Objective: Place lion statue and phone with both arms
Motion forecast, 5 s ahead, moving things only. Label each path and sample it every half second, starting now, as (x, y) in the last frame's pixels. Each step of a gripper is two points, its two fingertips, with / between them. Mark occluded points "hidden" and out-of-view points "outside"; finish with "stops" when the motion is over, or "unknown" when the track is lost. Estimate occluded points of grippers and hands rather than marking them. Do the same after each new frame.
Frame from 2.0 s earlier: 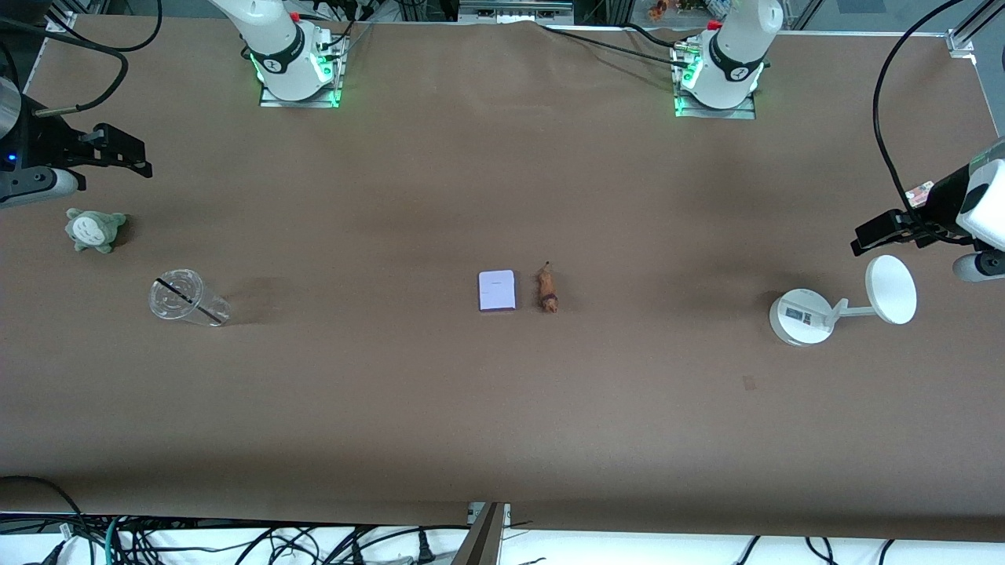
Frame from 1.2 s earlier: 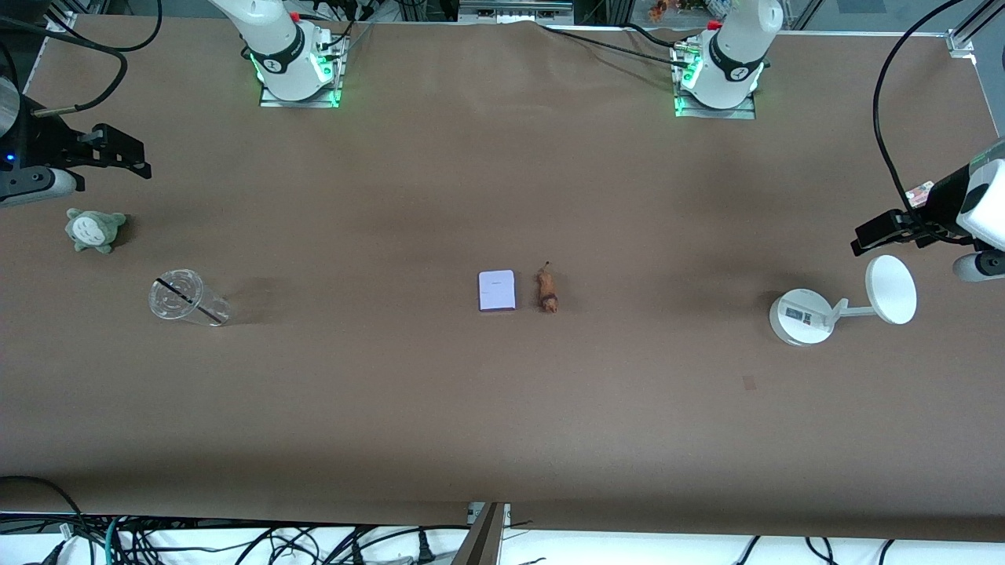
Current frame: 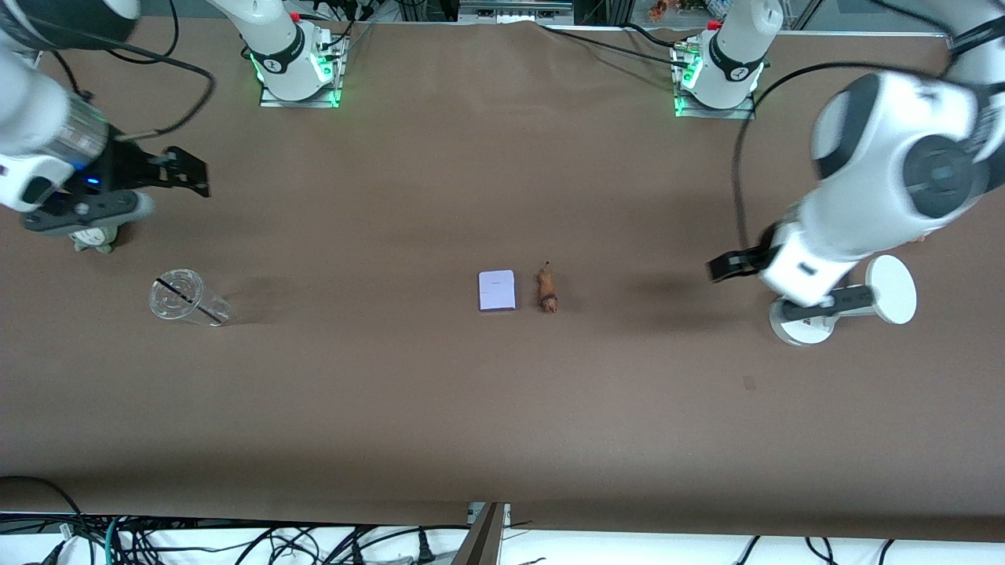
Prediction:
brown lion statue: (546, 289) (546, 289) (546, 289) hidden hidden hidden hidden hidden hidden (755, 319) (746, 317)
robot's left gripper: (715, 276)/(768, 266) (590, 306)/(637, 295) (552, 308)/(595, 300) (530, 288)/(571, 282) (529, 291)/(569, 285) (538, 291)/(560, 288) (548, 299)/(563, 297) (633, 326)/(650, 326) (704, 319)/(720, 319) (744, 319)/(760, 319) (737, 316)/(752, 317)
robot's right gripper: (147, 206)/(206, 193) (166, 216)/(224, 204) (165, 216)/(224, 204) (164, 216)/(223, 204) (164, 216)/(223, 204) (164, 216)/(223, 204) (164, 216)/(222, 204) (191, 212)/(249, 201) (278, 228)/(333, 216) (359, 242)/(410, 235) (429, 261)/(473, 257)

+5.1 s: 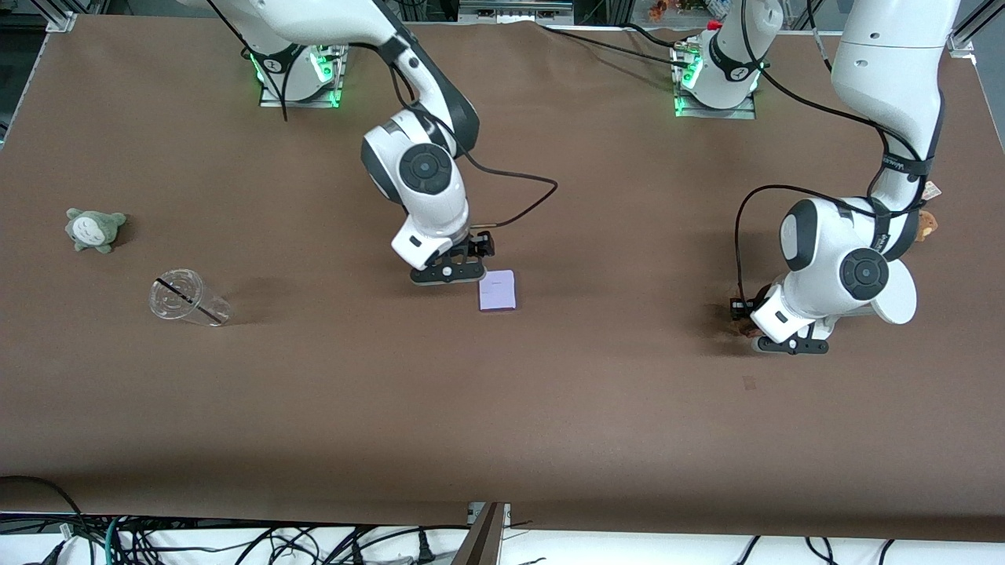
lavender folded phone: (496, 290) (496, 290) (496, 290) (496, 290) (496, 290) (495, 292) (470, 309) (392, 315) (316, 311) (290, 305) (273, 306)
robot's left gripper: (735, 316)/(750, 317) (732, 315)/(747, 316) (721, 313)/(759, 313) (718, 291)/(760, 288) (746, 293)/(798, 289) (848, 284)/(907, 274) (881, 248)/(943, 241) (868, 249)/(929, 243) stops
robot's right gripper: (435, 263)/(478, 260) (464, 274)/(505, 271) (473, 283)/(514, 280) (476, 288)/(516, 285) (476, 289)/(514, 285) (478, 291)/(512, 288) (451, 305)/(487, 304) (366, 311)/(405, 311) (292, 305)/(330, 302) (267, 300)/(304, 296) (257, 303)/(291, 299)

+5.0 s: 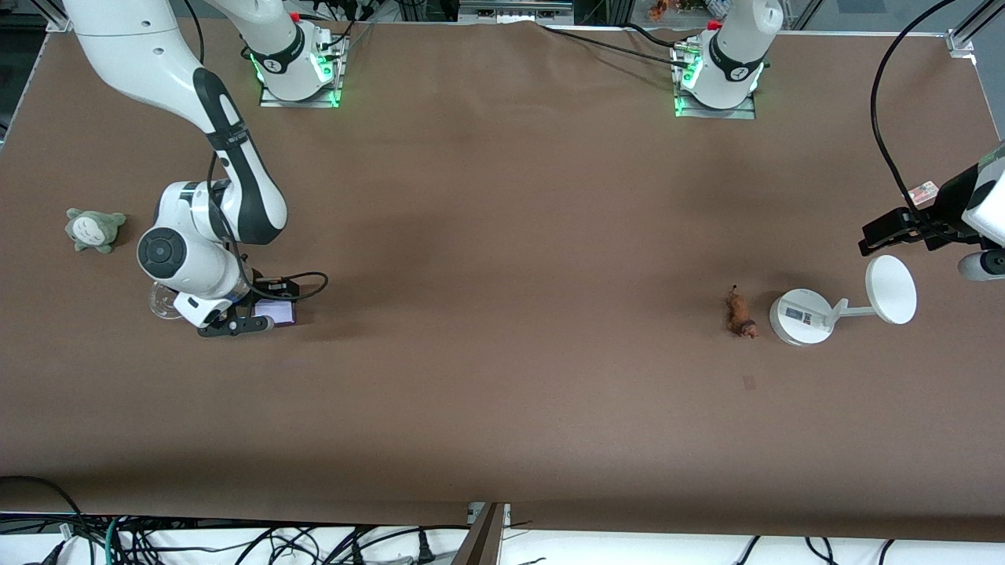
robot's right gripper: (256, 302)/(291, 298) (258, 304)/(292, 300) (256, 305)/(291, 301) (249, 305)/(284, 302) (245, 306)/(285, 302) (239, 303)/(281, 298) (204, 266)/(254, 259) (141, 218)/(201, 209) (130, 206)/(191, 197) (126, 202)/(187, 194) (102, 173)/(163, 165)

